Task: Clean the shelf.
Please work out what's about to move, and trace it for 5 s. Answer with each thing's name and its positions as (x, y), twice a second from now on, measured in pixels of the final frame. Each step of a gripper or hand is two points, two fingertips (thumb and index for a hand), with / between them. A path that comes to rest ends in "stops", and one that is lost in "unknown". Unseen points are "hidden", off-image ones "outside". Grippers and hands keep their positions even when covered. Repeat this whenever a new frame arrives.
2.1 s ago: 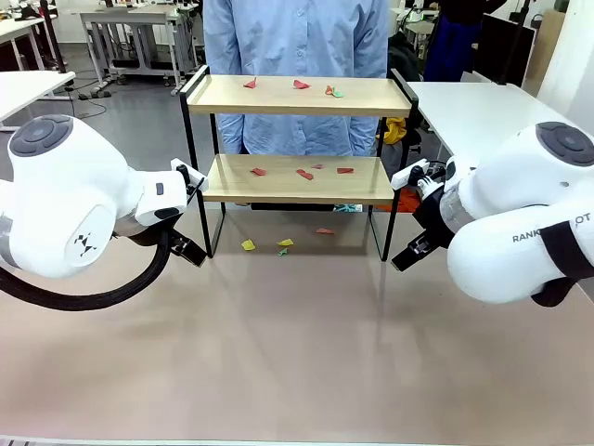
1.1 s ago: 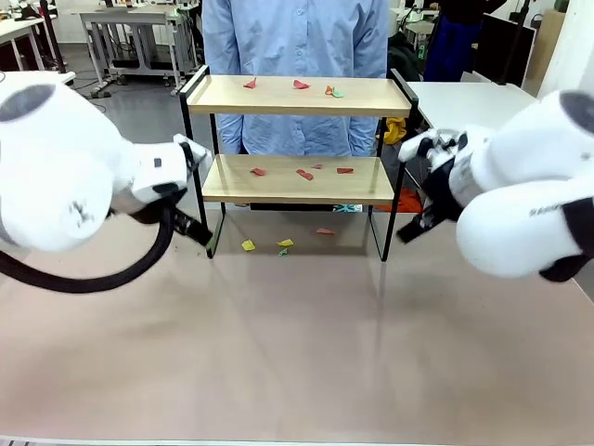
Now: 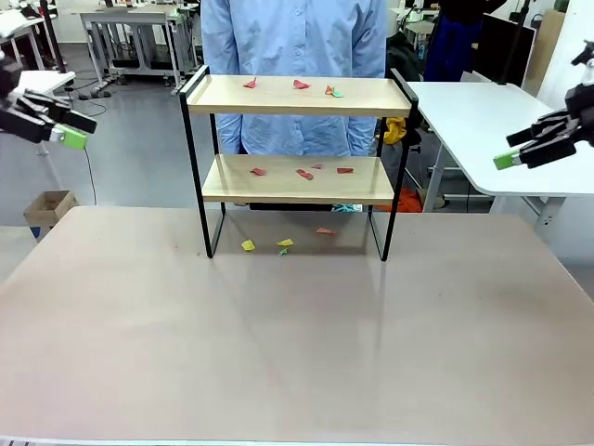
teal microfiber duster: (347, 206) (347, 206) (347, 206) (347, 206) (347, 206) (349, 200) (376, 171) (453, 93) (474, 78) (472, 81) (468, 84)
hand on the right: outside outside outside outside outside outside (385, 151)/(399, 154) (446, 78)/(463, 81) (468, 63)/(486, 66) (467, 67)/(485, 70) (464, 70)/(481, 73)
robot's left gripper: (87, 146)/(99, 130) (90, 149)/(101, 132) (87, 142)/(95, 130) (77, 160)/(93, 144) (86, 183)/(99, 156) (93, 177)/(105, 151) stops
robot's right gripper: (505, 148)/(493, 165) (504, 148)/(491, 166) (518, 134)/(506, 142) (496, 150)/(495, 162) (492, 154)/(496, 170) (496, 154)/(499, 172) (497, 155)/(501, 173) (497, 155)/(501, 173) (497, 155)/(501, 173) (497, 155)/(501, 173) (502, 152)/(505, 171)

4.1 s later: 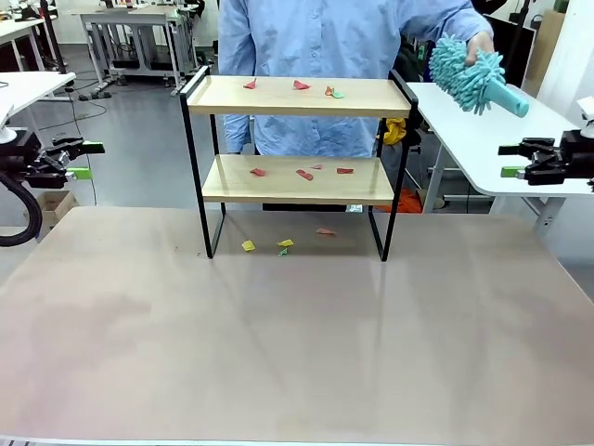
teal microfiber duster: (475, 79) (471, 82) (467, 84) (464, 86) stops
hand on the right: (470, 64)/(488, 67) (466, 67)/(484, 70) (463, 71)/(480, 74) (460, 73)/(477, 76) (460, 73)/(477, 76) (459, 73)/(476, 76) (456, 73)/(474, 76) (456, 73)/(474, 76) (457, 74)/(474, 77) stops
robot's right gripper: (497, 155)/(501, 173) (497, 155)/(501, 173) (510, 147)/(512, 164) (580, 75)/(568, 90) (579, 47)/(550, 62) (589, 47)/(559, 62) (578, 45)/(541, 56) (541, 75)/(501, 76) (529, 91)/(486, 95) (516, 114)/(473, 118) (504, 121)/(474, 125)

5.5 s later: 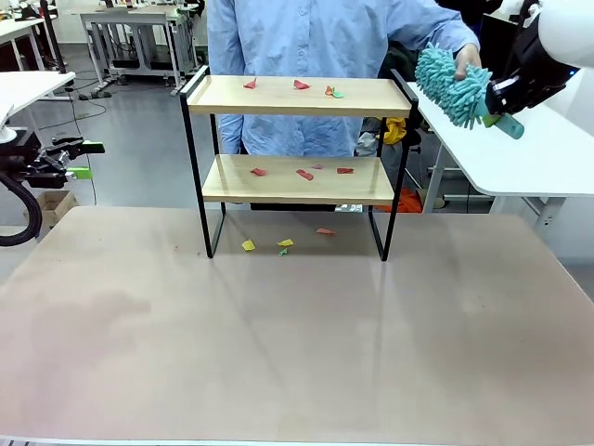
teal microfiber duster: (465, 90) (466, 99) (466, 102) (466, 102) (488, 149) (515, 207) (543, 265) (533, 283) (529, 290) stops
hand on the left: outside outside outside outside outside outside outside outside (257, 164)/(252, 177) (288, 150)/(281, 165) (295, 147)/(289, 163)
hand on the right: (459, 78)/(477, 80) (466, 78)/(482, 77) (402, 151)/(411, 159) outside outside outside outside outside outside outside outside
robot's right gripper: (495, 125)/(486, 126) (500, 130)/(493, 131) (500, 132)/(494, 133) (500, 132)/(494, 133) (542, 141)/(536, 143) outside outside outside stops

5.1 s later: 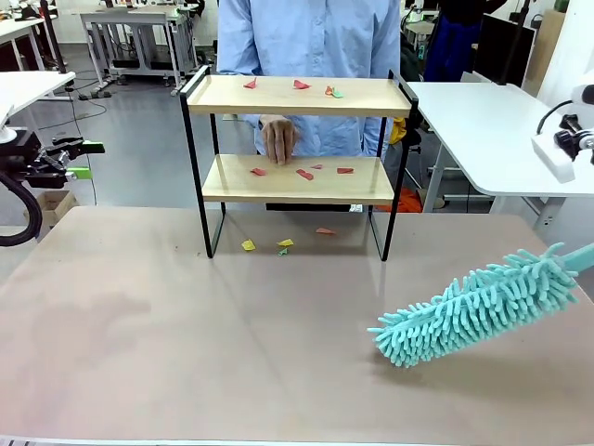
teal microfiber duster: (529, 290) (529, 290) (480, 252) (399, 190) (354, 168) (323, 169) (287, 169) (259, 162) (240, 163) (233, 170) (232, 175)
hand on the left: (295, 147)/(289, 163) (297, 147)/(289, 163) (286, 152)/(279, 166) (266, 160)/(262, 173) outside outside outside outside outside outside outside
robot's right gripper: outside outside (591, 242)/outside (469, 204)/(464, 208) (390, 189)/(383, 191) (397, 193)/(390, 195) (312, 193)/(304, 194) (261, 186)/(253, 186) (235, 184)/(228, 184) (230, 202)/(223, 201) (229, 205)/(222, 204)

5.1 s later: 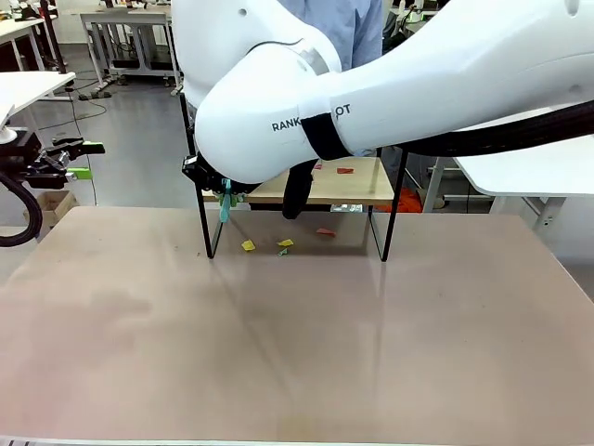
teal microfiber duster: (232, 177) (270, 177) (337, 180) (379, 181) (379, 177) (340, 202) (348, 237) (429, 289) (458, 307) (471, 314) (471, 314)
tiny red paper scrap: (317, 166) (317, 166) hidden hidden (401, 219) hidden (401, 219) stops
rectangular red paper scrap: (345, 171) (345, 171) hidden hidden (383, 230) (383, 230) hidden (383, 230) stops
robot's right gripper: (230, 205)/(223, 204) (274, 208)/(267, 207) (344, 214)/(337, 213) (394, 212)/(387, 212) (379, 207)/(372, 207) (340, 203)/(335, 204) (417, 245)/(415, 248) (513, 291)/(512, 295) (564, 308)/(564, 312) (560, 310)/(560, 315) (560, 310)/(560, 315)

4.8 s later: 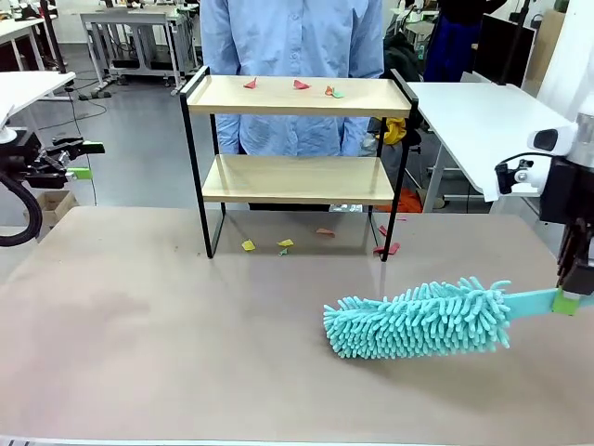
teal microfiber duster: (471, 314) (471, 314) (471, 314) (471, 314) (469, 310) (457, 291) (415, 247) (326, 165) (237, 84) (230, 79) (230, 58)
hand on the right: outside (320, 50)/(325, 56) (320, 58)/(325, 64) (321, 68)/(326, 74) (321, 74)/(326, 81) (321, 64)/(325, 71) (321, 58)/(325, 65) outside outside outside outside
robot's right gripper: (560, 310)/(560, 315) (560, 310)/(560, 315) (560, 310)/(560, 315) (560, 310)/(560, 315) (560, 310)/(560, 315) (559, 308)/(560, 313) (487, 234)/(483, 238) (314, 137)/(306, 138) (283, 124)/(274, 125) (276, 114)/(267, 115) (253, 89)/(244, 89)

